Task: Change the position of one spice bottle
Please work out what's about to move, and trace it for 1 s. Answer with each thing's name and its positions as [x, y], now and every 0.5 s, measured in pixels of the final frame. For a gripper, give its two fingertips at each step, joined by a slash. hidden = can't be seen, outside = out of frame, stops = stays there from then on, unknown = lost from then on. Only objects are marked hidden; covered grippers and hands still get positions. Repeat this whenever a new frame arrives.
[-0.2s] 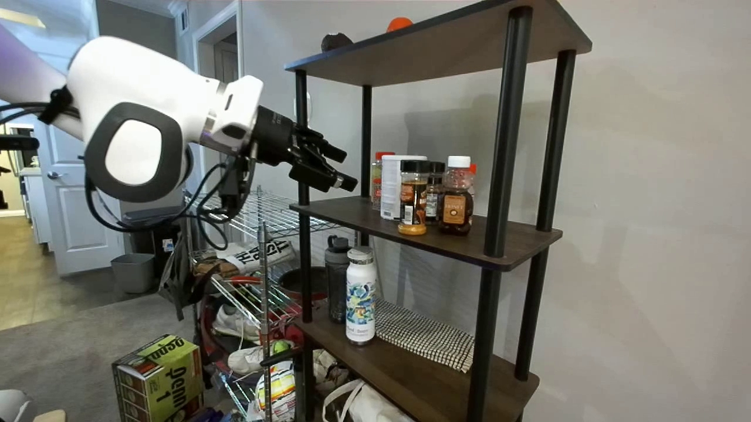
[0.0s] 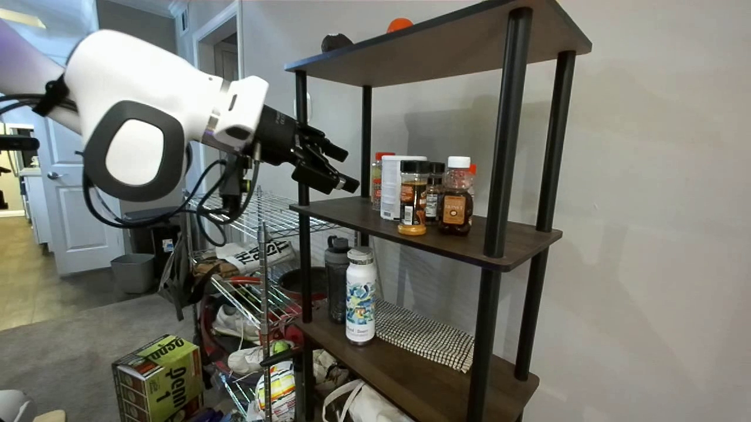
gripper: [355, 186]/[345, 158] [358, 200]/[348, 168] [367, 220]/[357, 185]

